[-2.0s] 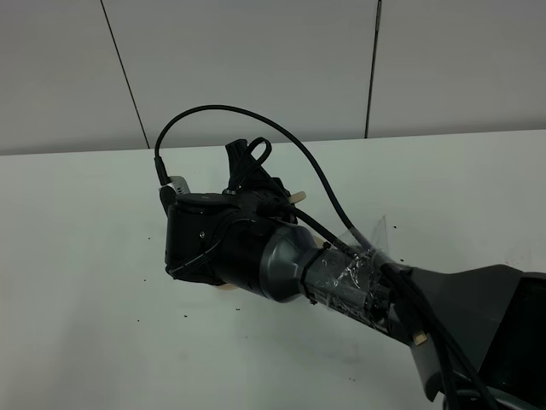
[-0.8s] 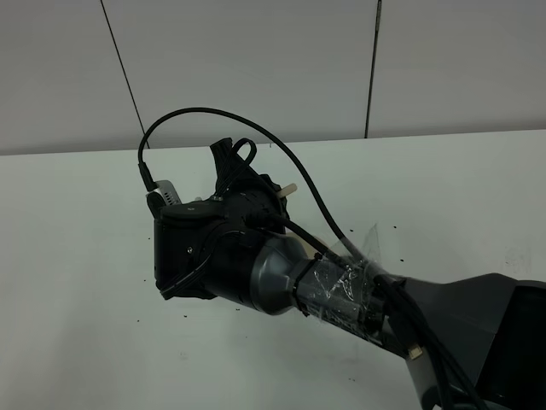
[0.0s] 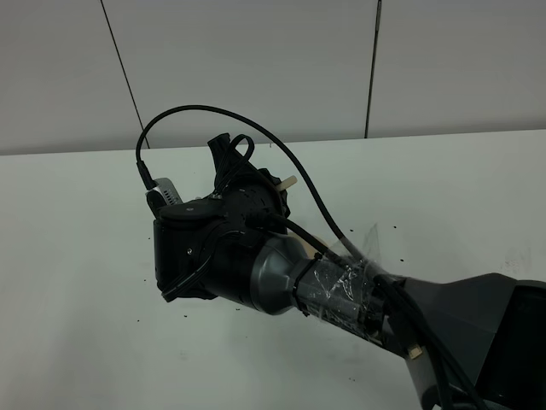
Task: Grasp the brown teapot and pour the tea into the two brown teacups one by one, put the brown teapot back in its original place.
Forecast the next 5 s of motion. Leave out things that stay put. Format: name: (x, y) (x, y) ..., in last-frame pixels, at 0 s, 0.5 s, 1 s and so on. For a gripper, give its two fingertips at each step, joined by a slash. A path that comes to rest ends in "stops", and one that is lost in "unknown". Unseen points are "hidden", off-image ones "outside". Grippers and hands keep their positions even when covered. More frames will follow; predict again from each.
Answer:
brown teapot: (253, 208) (255, 217) (256, 220) (256, 220) (256, 220) (256, 220) (256, 219) (256, 218) (256, 217) (257, 212) (259, 209)
black robot gripper: (284, 190)/(279, 181) (285, 202)/(280, 193) (286, 207)/(281, 197) (286, 207)/(281, 197) (286, 207)/(281, 197) (286, 206)/(281, 197) (286, 204)/(281, 195) (286, 203)/(281, 194) (286, 201)/(281, 192) (287, 196)/(282, 187) (289, 193)/(283, 184)

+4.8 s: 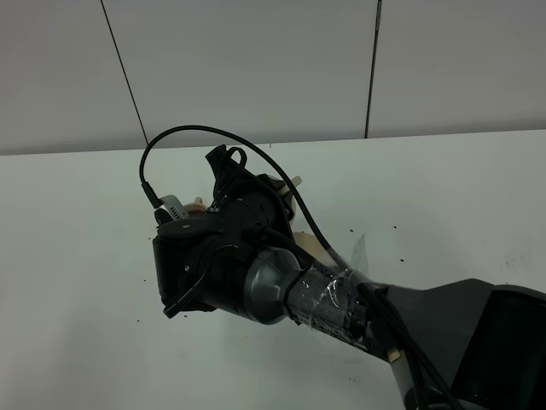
black robot gripper: (289, 193)/(283, 184) (288, 192)/(282, 184) (288, 192)/(282, 184) (288, 192)/(282, 184) (286, 193)/(280, 184) (286, 193)/(280, 184) (286, 193)/(280, 184) (286, 193)/(280, 184) (285, 194)/(279, 185) (283, 197)/(278, 188) (288, 210)/(286, 200)

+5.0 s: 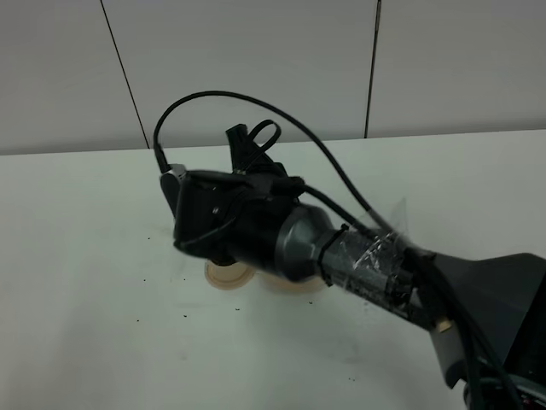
brown teapot: hidden (249, 224) (235, 223) (229, 224) (237, 218) (277, 194) (294, 231) (293, 241) (299, 234) (295, 231) (292, 243)
black robot gripper: (288, 211)/(287, 201) (283, 222)/(283, 212) (268, 224)/(270, 214) (261, 224)/(264, 215) (270, 219)/(272, 209) (308, 195)/(310, 185) (325, 233)/(328, 224) (324, 243)/(326, 234) (331, 240)/(333, 230) (326, 237)/(329, 228) (324, 249)/(326, 240)

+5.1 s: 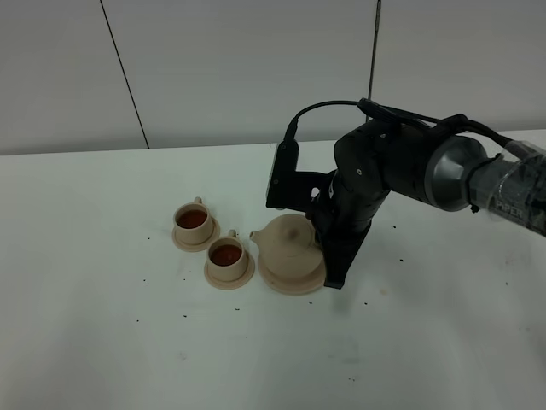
black robot gripper: (323, 252)/(326, 243) (323, 255)/(325, 246) (323, 260)/(326, 251) (324, 259)/(327, 250) (326, 258)/(328, 249) (327, 257)/(330, 248) (327, 259)/(331, 246) (325, 266)/(335, 242) (340, 248)/(350, 221) (386, 189)/(392, 161) (466, 139)/(473, 113)

